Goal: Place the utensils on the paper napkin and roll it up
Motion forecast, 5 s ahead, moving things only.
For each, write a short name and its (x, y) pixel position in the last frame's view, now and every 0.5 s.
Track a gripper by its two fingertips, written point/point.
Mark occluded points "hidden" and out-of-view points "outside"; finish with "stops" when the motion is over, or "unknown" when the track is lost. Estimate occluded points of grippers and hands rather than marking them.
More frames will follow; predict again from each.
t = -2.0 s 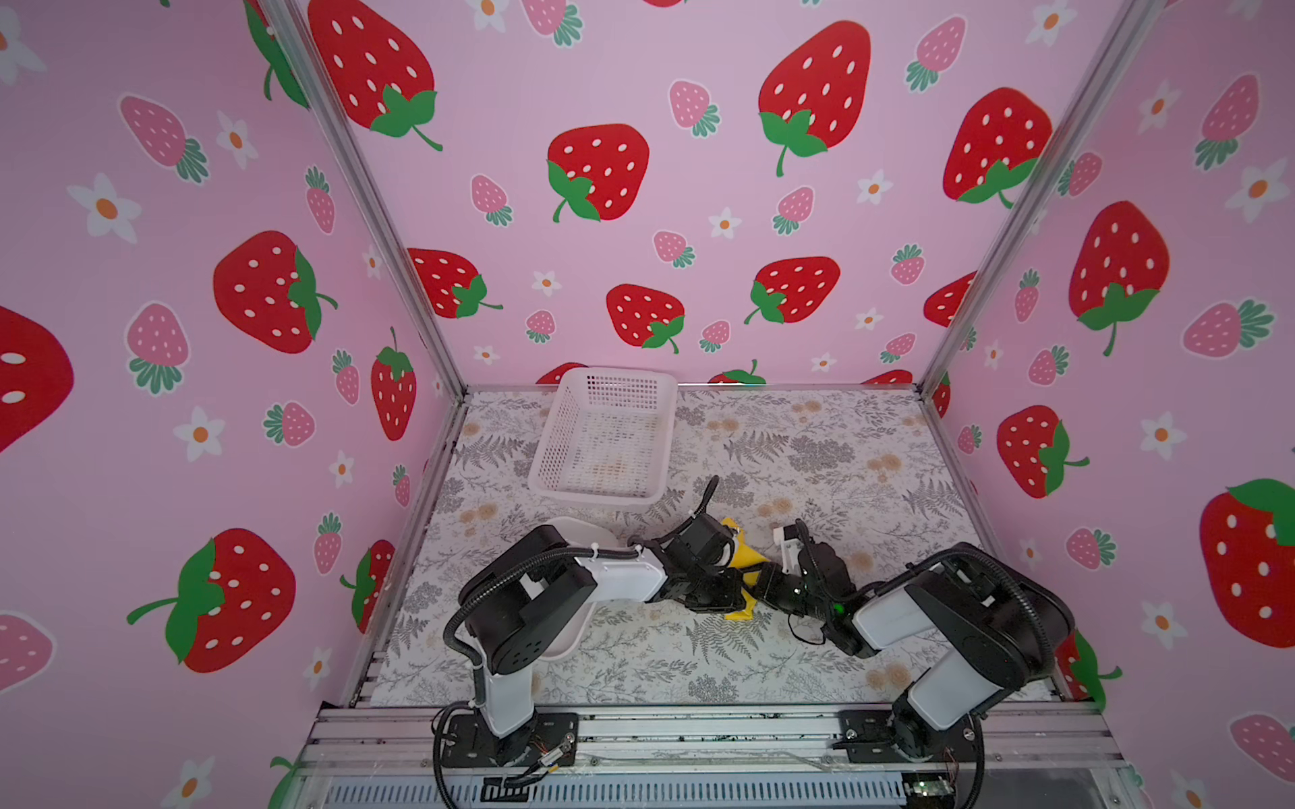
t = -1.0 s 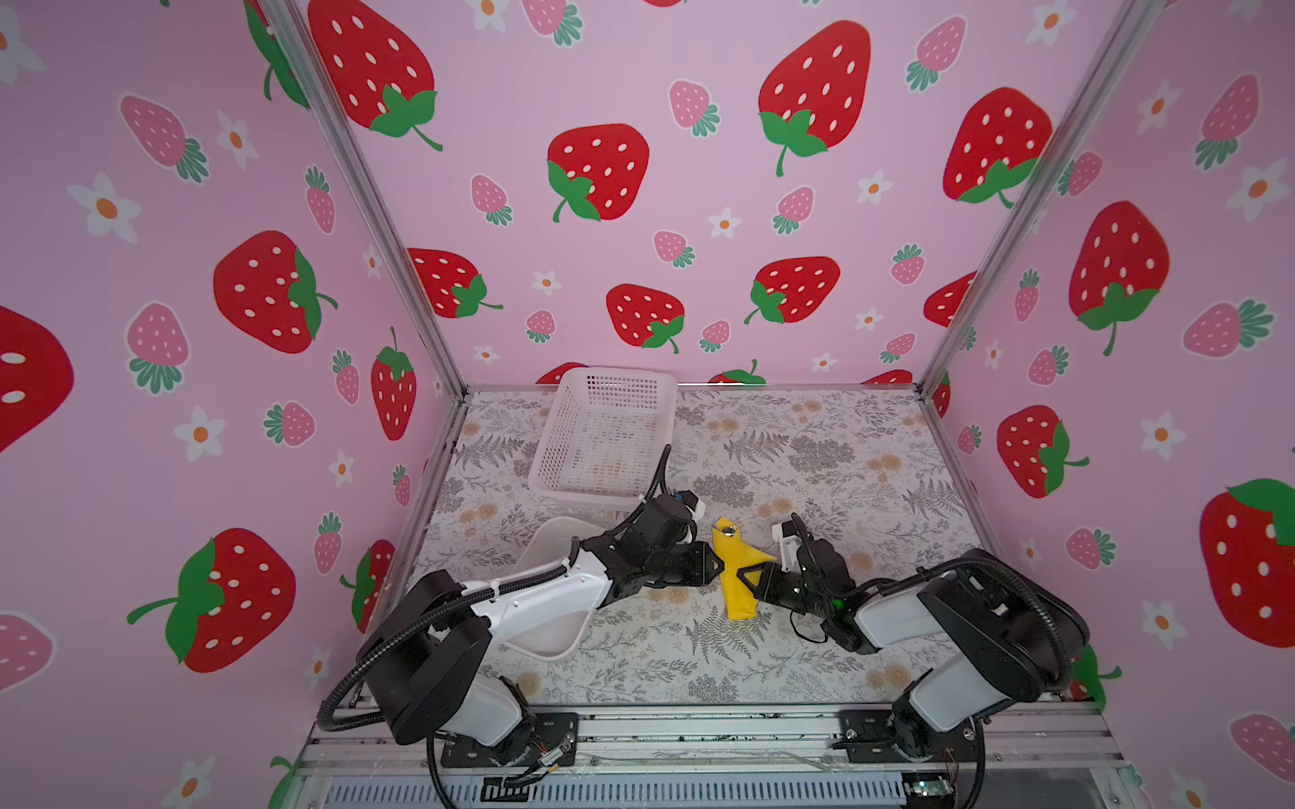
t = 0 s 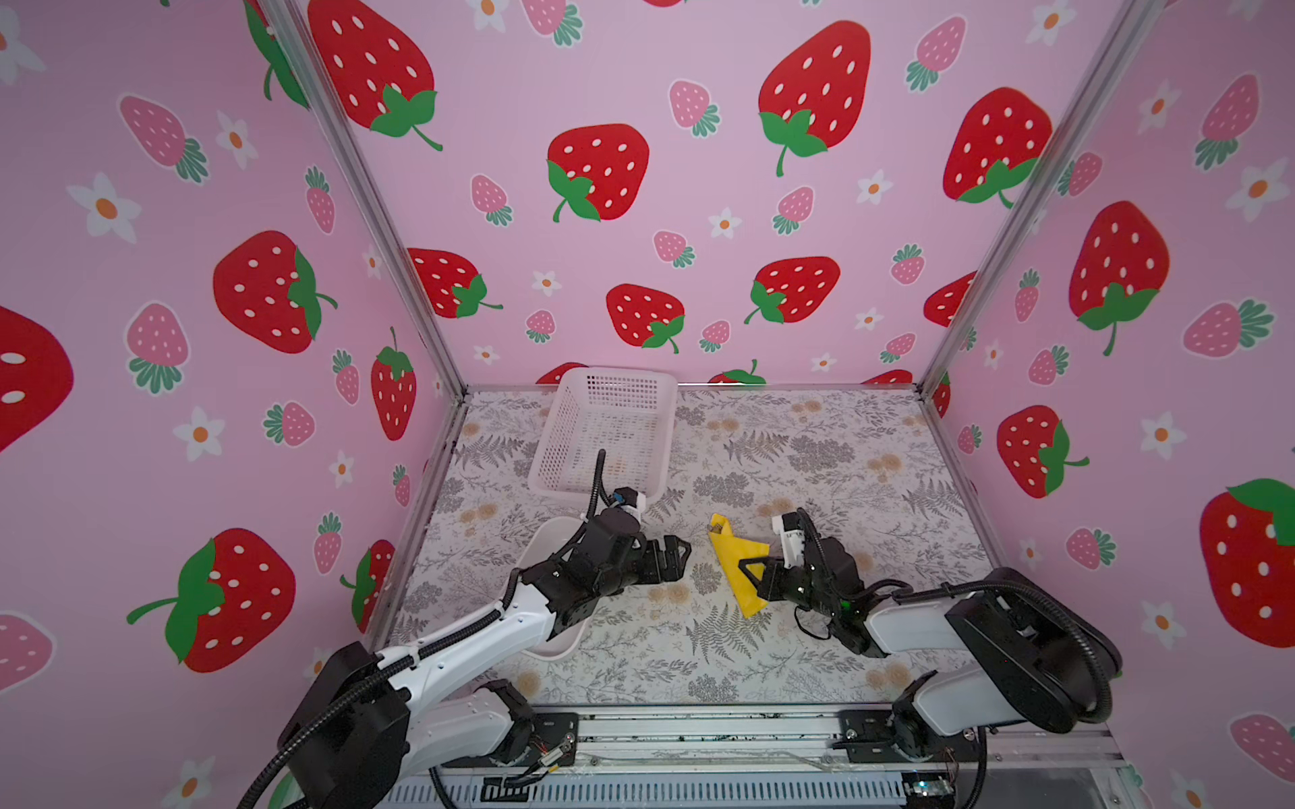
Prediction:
robot's left gripper: (647, 552)/(688, 547) (685, 568)/(710, 563) (724, 563)/(734, 561) (736, 566)/(740, 565) (738, 568)/(740, 568) (738, 569)/(740, 568) (734, 559)/(739, 558) (727, 563)/(738, 561) stops

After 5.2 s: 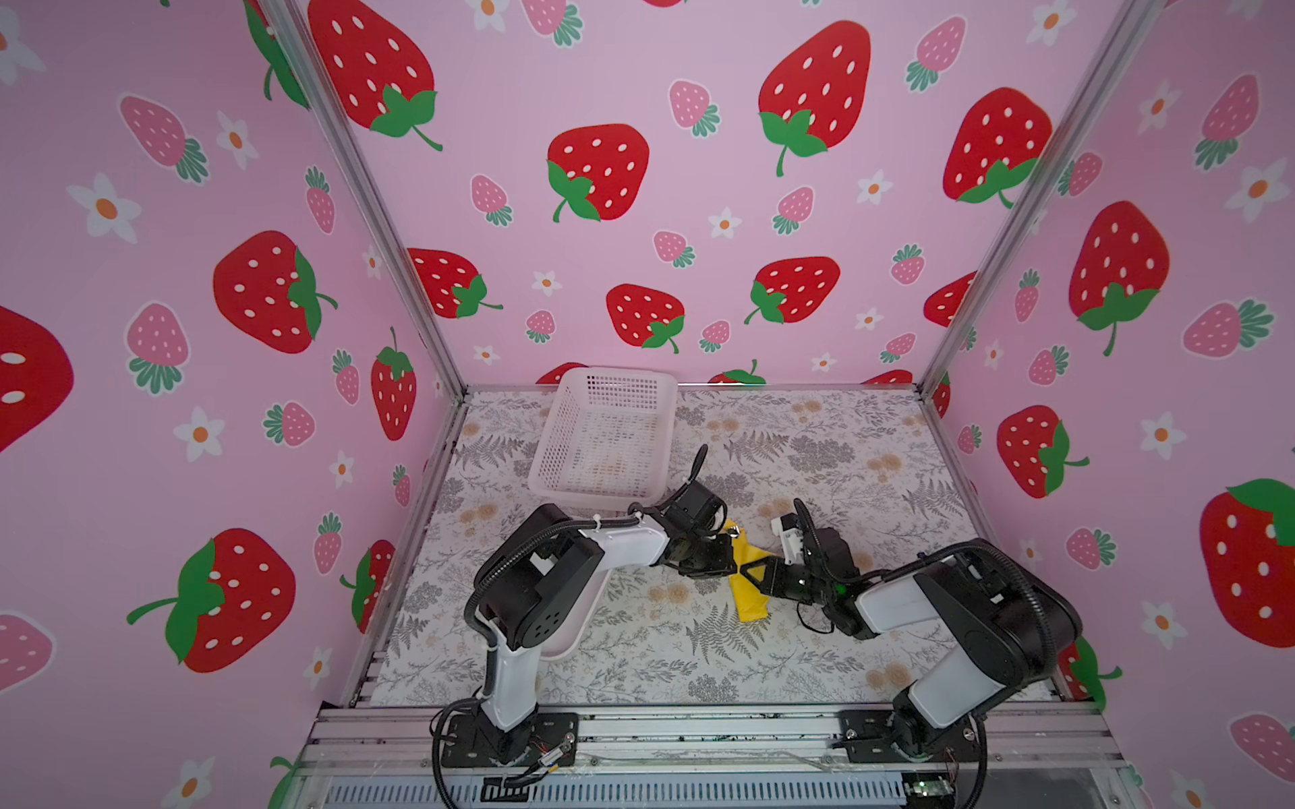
yellow napkin roll with utensils: (749, 574) (753, 577) (755, 572) (758, 554) (761, 529) (761, 524) stops
robot's left gripper: (728, 568)/(735, 567) (716, 565)/(727, 563) (703, 561)/(719, 556) (700, 544)/(719, 535) (721, 526)/(734, 517) (735, 519)/(741, 510) (744, 517)/(747, 512) (751, 510)/(753, 506) stops
robot's right gripper: (739, 568)/(742, 569) (748, 574)/(749, 574) (750, 570)/(751, 570) (753, 555)/(754, 555) (755, 530)/(755, 530) (754, 527)/(754, 527) (756, 523)/(756, 523) (757, 523)/(757, 523) (758, 523)/(758, 523) (762, 522)/(761, 522) (775, 520)/(775, 519)

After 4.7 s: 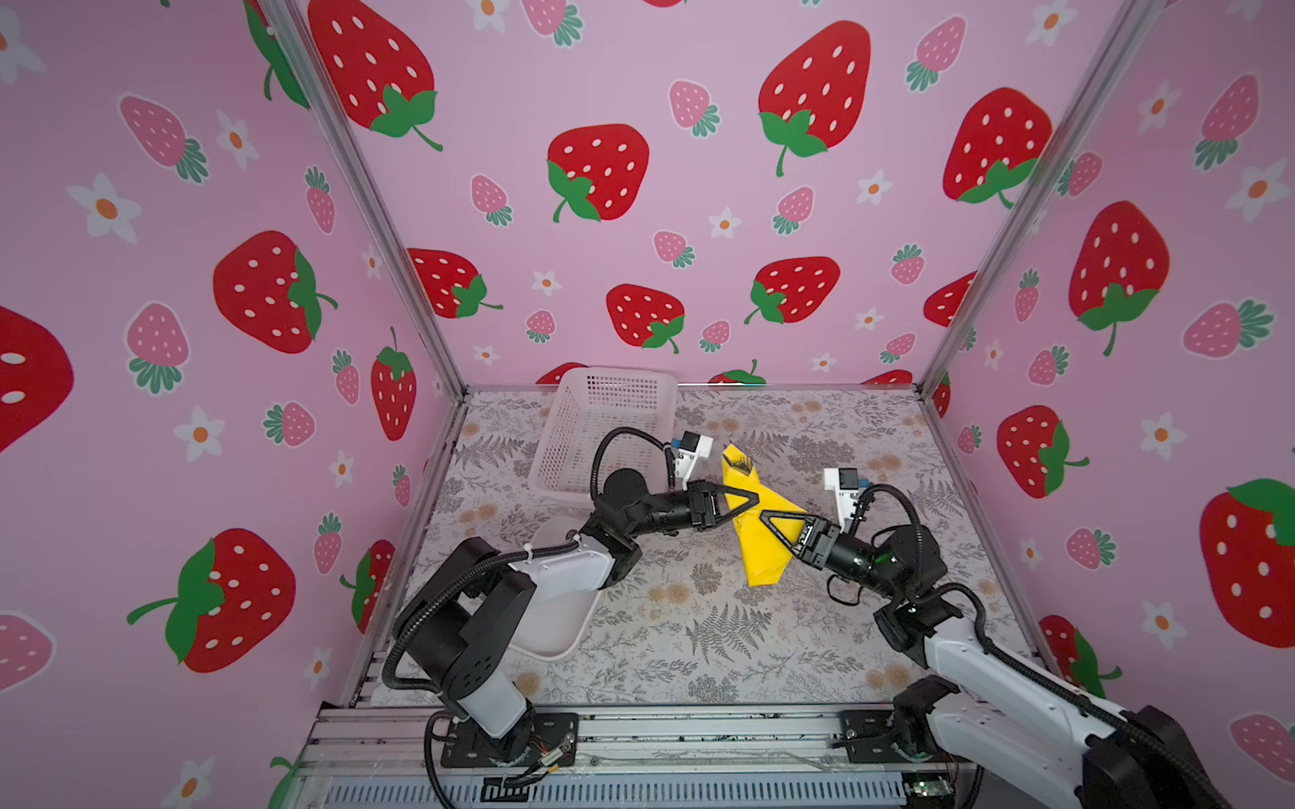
robot's right gripper: (767, 520)/(766, 520) (777, 522)/(777, 522) (801, 509)/(805, 508) (798, 517)/(800, 515) (765, 525)/(769, 523) (762, 520)/(768, 519) (762, 511)/(768, 511) (767, 500)/(770, 500) (767, 503)/(771, 504) (766, 525)/(773, 525) (757, 534)/(764, 532)

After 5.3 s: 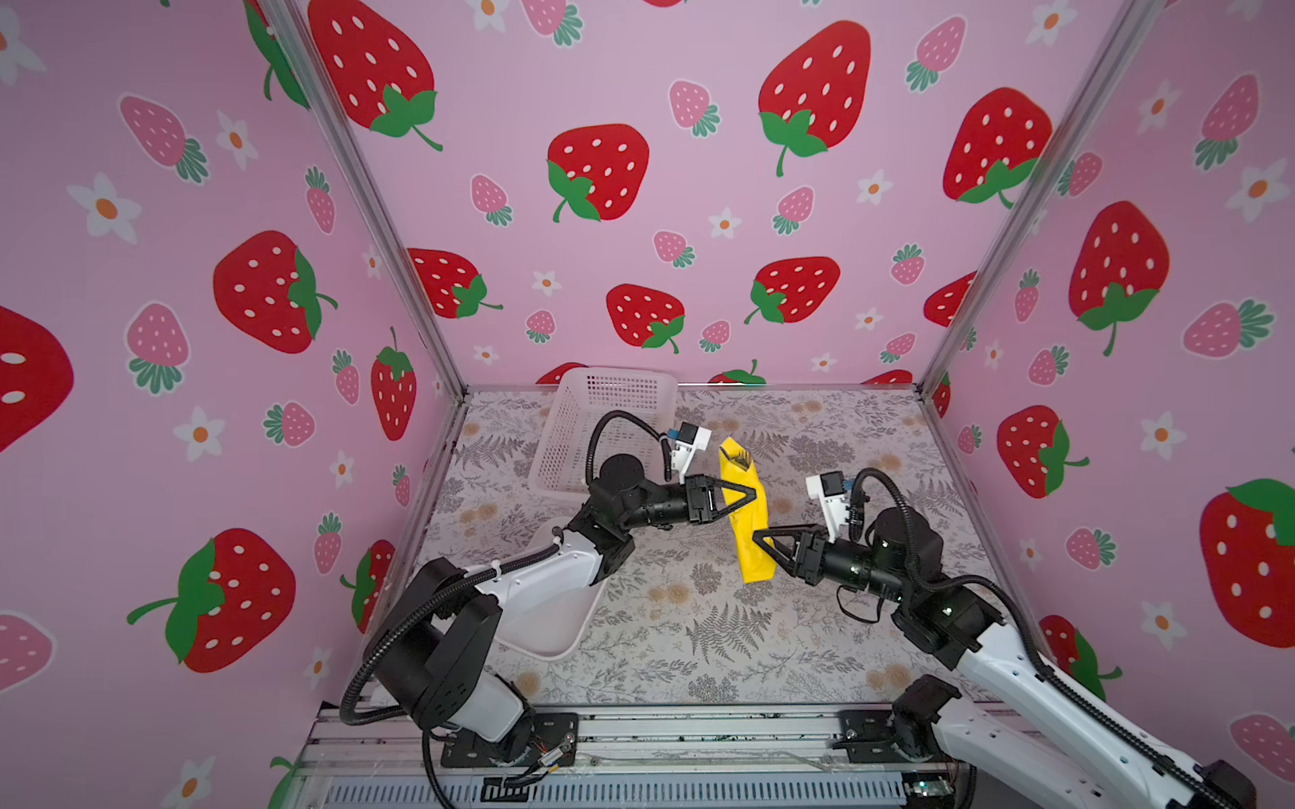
robot's left gripper: (750, 500)/(751, 500) (752, 503)/(752, 503) (754, 502)/(755, 502) (755, 502)/(755, 502) (749, 503)/(755, 505) (753, 508)/(757, 510) (755, 508)/(755, 508) (755, 507)/(756, 508) (751, 509)/(752, 510) (740, 515)/(745, 518) (752, 525)/(756, 527)

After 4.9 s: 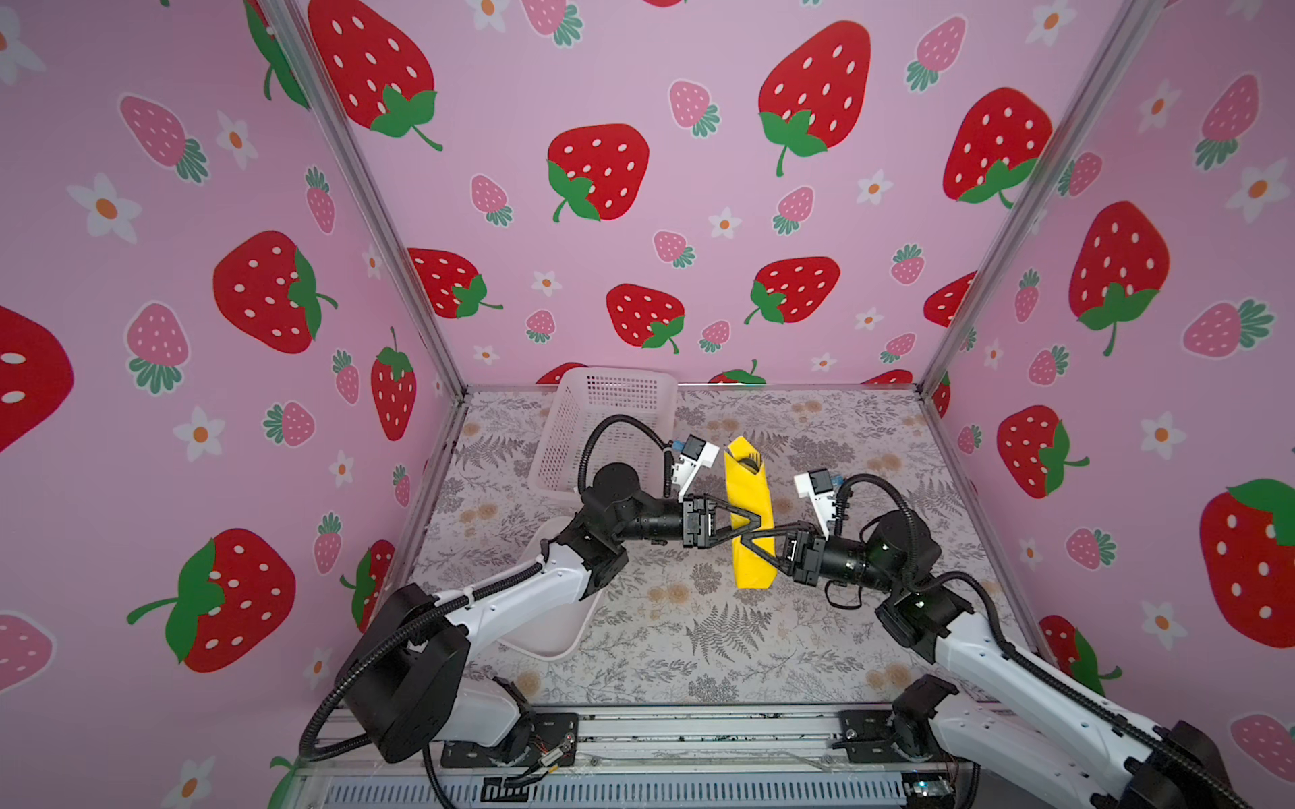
yellow napkin roll with utensils: (751, 514) (751, 514) (751, 514) (750, 513) (745, 508) (743, 506) (728, 489) (710, 449) (658, 419) (625, 407) (618, 416)
robot's left gripper: (751, 524)/(755, 527) (754, 524)/(756, 525) (755, 525)/(755, 526) (753, 523)/(753, 524) (749, 518)/(749, 518) (748, 517)/(749, 517) (735, 501)/(736, 501) (715, 460)/(716, 460) (665, 428)/(665, 427) (630, 413)/(631, 413) (620, 422)/(620, 421)
robot's right gripper: (747, 546)/(747, 545) (747, 545)/(747, 544) (750, 549)/(749, 546) (764, 556)/(764, 552) (766, 565)/(767, 562) (771, 553)/(772, 550) (768, 535)/(772, 531) (752, 489)/(761, 489) (734, 479)/(747, 486) (685, 470)/(702, 479) (652, 458)/(674, 468)

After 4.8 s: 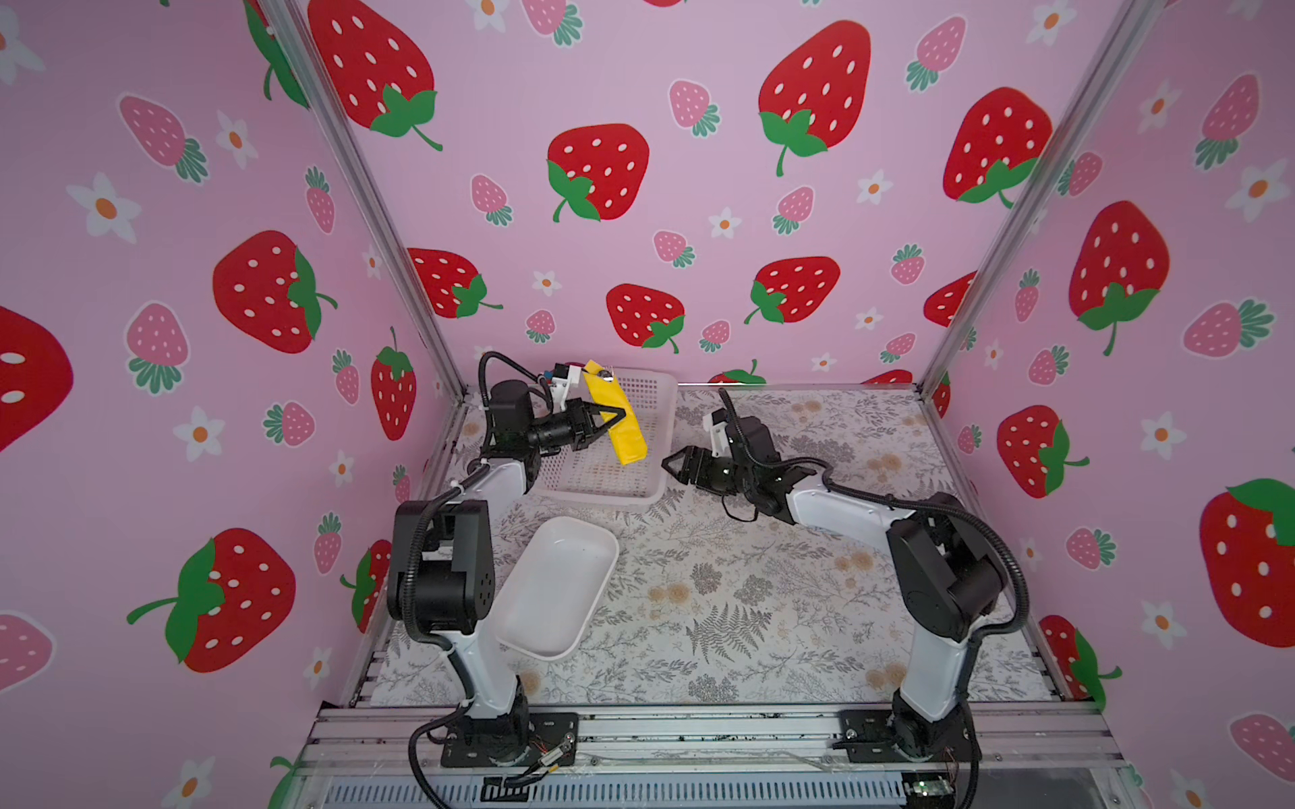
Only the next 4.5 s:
yellow napkin roll with utensils: (615, 413) (623, 422) (630, 431) (638, 438) (647, 446) (653, 452) stops
robot's left gripper: (621, 418)/(622, 417) (620, 426)/(620, 425) (624, 433)/(624, 432) (643, 436)/(644, 435) (650, 447)/(651, 446) (653, 451)/(654, 450) stops
robot's right gripper: (664, 461)/(683, 470) (649, 460)/(672, 471) (668, 465)/(694, 475) (681, 456)/(707, 466) stops

